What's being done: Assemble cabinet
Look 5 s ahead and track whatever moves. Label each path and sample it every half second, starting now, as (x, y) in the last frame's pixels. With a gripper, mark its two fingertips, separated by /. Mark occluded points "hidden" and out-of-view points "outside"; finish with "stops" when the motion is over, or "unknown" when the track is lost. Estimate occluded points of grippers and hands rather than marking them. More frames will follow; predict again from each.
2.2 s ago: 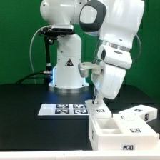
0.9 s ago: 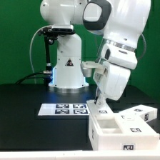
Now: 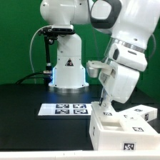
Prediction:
white cabinet door with handle: (104, 111) (105, 117) (106, 119) (107, 122) (107, 124) (105, 124) stops
white cabinet door with handle: (132, 123) (130, 124) (130, 124) (130, 124) (129, 124) (127, 123) stops
white cabinet body: (122, 131) (121, 132) (121, 132) (120, 132) (120, 132) stops
gripper: (103, 107)/(103, 106) (104, 114)/(103, 113) (104, 114)/(103, 113) (106, 120)/(106, 119) (105, 122)/(104, 120) (104, 121)/(103, 119) (105, 124)/(102, 116) (106, 130)/(100, 112) (102, 121)/(98, 106) (98, 99)/(103, 93) (97, 97)/(116, 99)

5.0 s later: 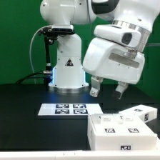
white cabinet door with handle: (106, 124) (106, 124) (106, 124) (106, 124) (106, 124) (106, 124) (106, 124) (106, 124) (106, 124) (105, 124) (106, 120)
white cabinet door with handle: (128, 124) (128, 124) (128, 124) (128, 124) (128, 124) (128, 124) (128, 124) (128, 124) (128, 124) (127, 124) (129, 121)
white cabinet body: (119, 133) (119, 133) (119, 133) (119, 133) (119, 133) (119, 133) (119, 133) (119, 133) (119, 133) (118, 132) (119, 129)
gripper: (97, 97)/(116, 99) (96, 103)/(126, 105) (100, 105)/(130, 107) (94, 108)/(125, 109) (98, 116)/(129, 116) (101, 123)/(131, 123) (96, 124)/(127, 124) (95, 126)/(125, 126) (106, 126)/(115, 126) (106, 126)/(114, 126) (108, 116)/(116, 116)

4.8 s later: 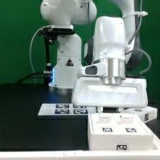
white cabinet door with handle: (104, 124) (108, 117) (106, 116) (110, 113) (109, 110) (109, 111) (107, 113) (106, 114) (105, 114) (105, 114) (106, 115)
white cabinet door with handle: (126, 124) (131, 117) (129, 116) (133, 114) (132, 110) (133, 112) (123, 119) (118, 122) (115, 123) (115, 123) (114, 122)
white cabinet body: (117, 132) (120, 125) (119, 124) (121, 120) (120, 117) (121, 118) (123, 118) stops
gripper: (106, 124)/(114, 125) (109, 110)/(117, 110) (108, 104)/(116, 104) (112, 99)/(120, 99) (112, 90)/(120, 90) (113, 88)/(121, 88) (116, 80)/(125, 80) (117, 81)/(123, 80) (113, 85)/(118, 85) (115, 86)/(119, 86) (119, 80)/(122, 80)

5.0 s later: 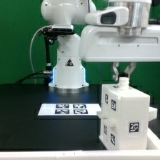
flat white cabinet top: (138, 114) (138, 114) (138, 114) (138, 114) (138, 114) (138, 114) (135, 106) (130, 91) (125, 76) (120, 66) (122, 54)
gripper: (119, 80)/(122, 80) (119, 66)/(131, 66) (113, 70)/(143, 71) (121, 85)/(151, 88) (122, 104)/(150, 107) (125, 110)/(152, 114) (128, 115)/(150, 118) (125, 103)/(144, 105) (115, 74)/(135, 74) (108, 69)/(129, 70) (107, 60)/(129, 61)

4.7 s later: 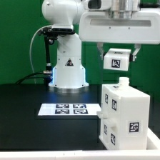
white cabinet door with handle: (106, 115) (106, 115) (106, 115) (106, 115) (106, 115) (107, 115) (107, 115) (108, 115) (108, 115) (114, 114) (120, 114)
white cabinet door with handle: (114, 122) (114, 122) (114, 122) (114, 122) (114, 122) (114, 123) (114, 123) (115, 123) (115, 123) (119, 122) (124, 122)
white cabinet body: (124, 118) (124, 118) (124, 118) (124, 118) (124, 118) (124, 118) (125, 118) (126, 119) (126, 119) (131, 119) (136, 119)
flat white cabinet top: (117, 59) (126, 51) (131, 49) (130, 55) (130, 61) (129, 67) (128, 71) (127, 76) (127, 78) (130, 79) (135, 79)
gripper: (107, 59)/(129, 60) (110, 58)/(133, 58) (116, 48)/(142, 49) (112, 62)/(139, 64) (115, 64)/(142, 66) (110, 66)/(137, 67) (111, 73)/(138, 74) (111, 80)/(138, 81) (112, 80)/(140, 81) (116, 80)/(143, 81) (123, 80)/(146, 81)

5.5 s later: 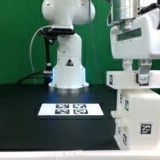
white cabinet door with handle: (120, 115) (119, 115) (119, 115) (119, 115) (120, 114) (120, 114) (120, 114) (120, 114) (120, 114) (119, 115) (117, 115)
white cabinet door with handle: (126, 123) (124, 123) (124, 122) (125, 122) (125, 122) (125, 122) (125, 122) (125, 122) (125, 122) (124, 122) (122, 123)
gripper: (130, 80)/(141, 82) (135, 80)/(138, 83) (141, 83)/(134, 87) (142, 82)/(134, 87) (141, 63)/(148, 66) (129, 62)/(155, 63) (126, 62)/outside (129, 63)/outside (128, 68)/(146, 65) (127, 79)/(141, 75) (125, 78)/(141, 76)

